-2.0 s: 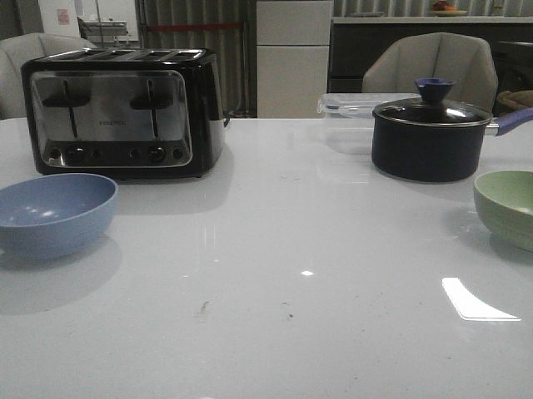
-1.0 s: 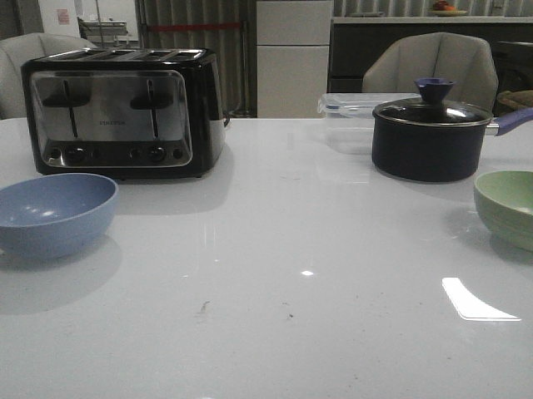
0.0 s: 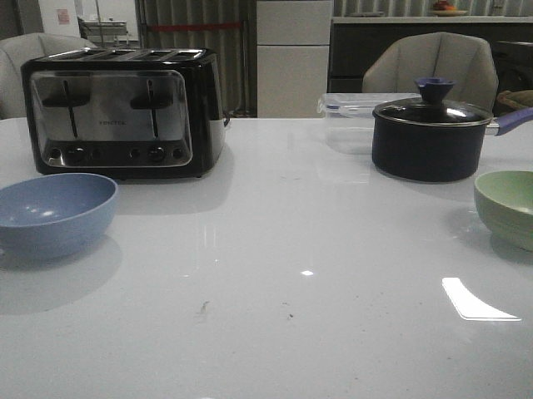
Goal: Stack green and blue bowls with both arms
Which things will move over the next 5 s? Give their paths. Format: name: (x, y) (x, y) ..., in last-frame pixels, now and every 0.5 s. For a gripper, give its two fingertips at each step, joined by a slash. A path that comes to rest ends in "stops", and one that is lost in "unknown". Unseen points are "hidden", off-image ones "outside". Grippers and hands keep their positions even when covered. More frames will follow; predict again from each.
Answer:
green bowl: (512, 211) (512, 211) (512, 211) (512, 211) (512, 211) (512, 211) (498, 201) (446, 167) (319, 234) (284, 258) (282, 259)
robot's right gripper: outside outside outside outside outside outside outside (526, 153)/outside (352, 224)/(369, 223) (328, 251)/(357, 248) (326, 154)/(372, 148)

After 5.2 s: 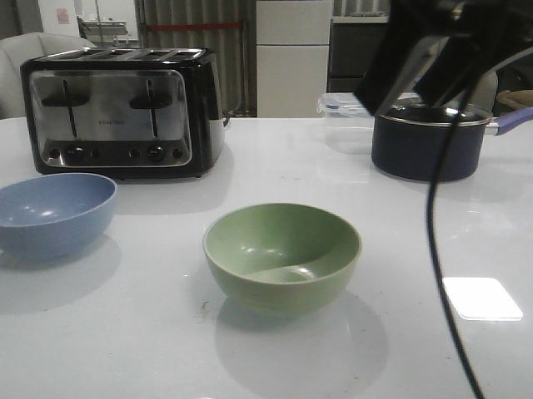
blue bowl: (52, 215) (52, 215) (52, 215) (52, 215) (52, 215) (52, 215) (48, 215) (83, 142) (192, 119) (253, 153) (266, 192)
robot's left gripper: outside outside outside outside outside outside/(15, 228) outside (1, 137)/(13, 137) (148, 95)/(159, 95) (210, 177)/(220, 178) (221, 206)/(232, 207)
robot's right gripper: (369, 111)/(419, 105) outside outside stops

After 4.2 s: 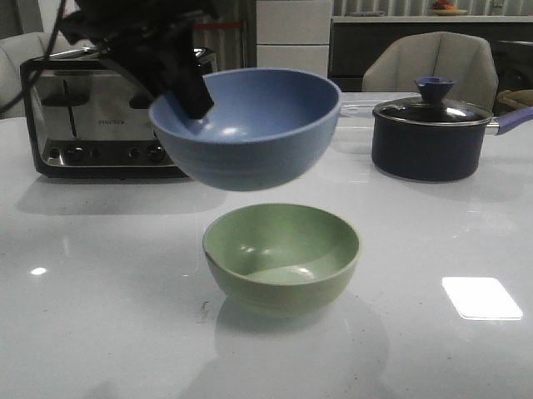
blue bowl: (246, 129) (258, 168) (271, 208) (278, 232) stops
robot's left gripper: (185, 122)/(196, 123) (215, 198)/(225, 199) (220, 210)/(240, 213) (211, 196)/(249, 201) (113, 70)/(154, 74) outside outside outside outside outside outside

